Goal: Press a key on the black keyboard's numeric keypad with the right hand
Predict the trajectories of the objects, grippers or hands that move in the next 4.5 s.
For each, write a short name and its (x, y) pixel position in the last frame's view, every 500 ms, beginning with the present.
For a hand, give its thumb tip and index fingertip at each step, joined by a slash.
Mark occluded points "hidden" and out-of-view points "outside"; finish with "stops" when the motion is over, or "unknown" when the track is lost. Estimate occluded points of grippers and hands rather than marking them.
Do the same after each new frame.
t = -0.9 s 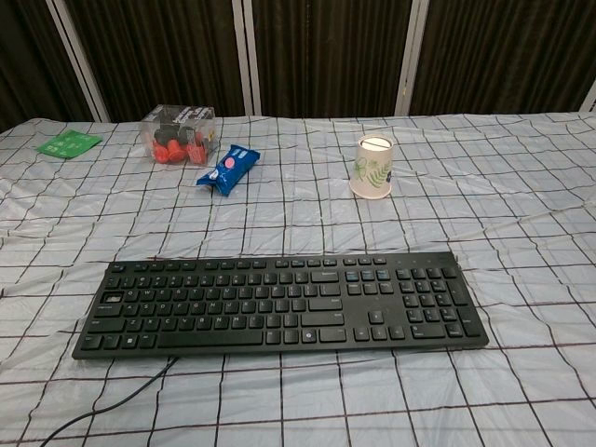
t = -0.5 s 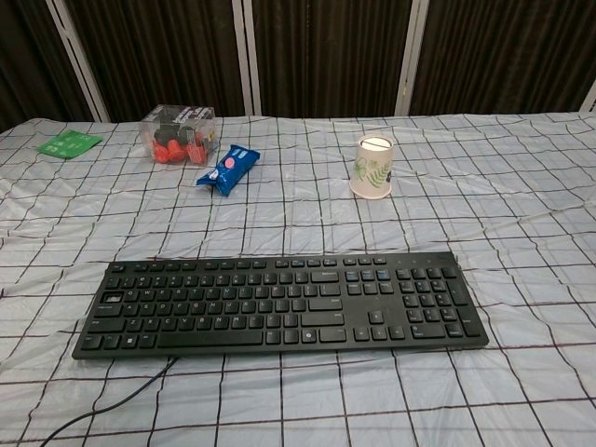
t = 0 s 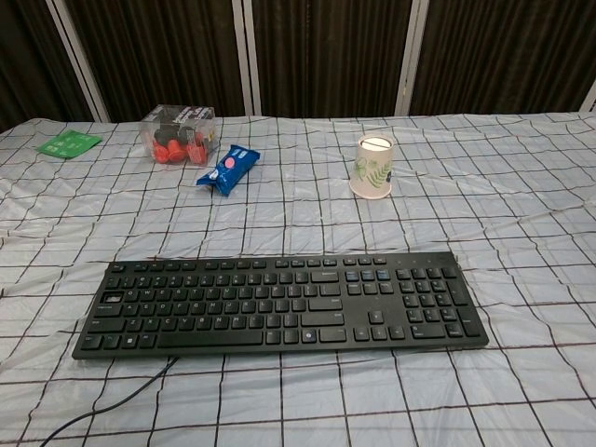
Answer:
right robot hand: outside outside outside (534, 372)/(463, 267) (501, 396)/(441, 301) (481, 401)/(430, 315) (467, 392)/(422, 312) (460, 389)/(417, 310) (462, 324)/(422, 245) outside

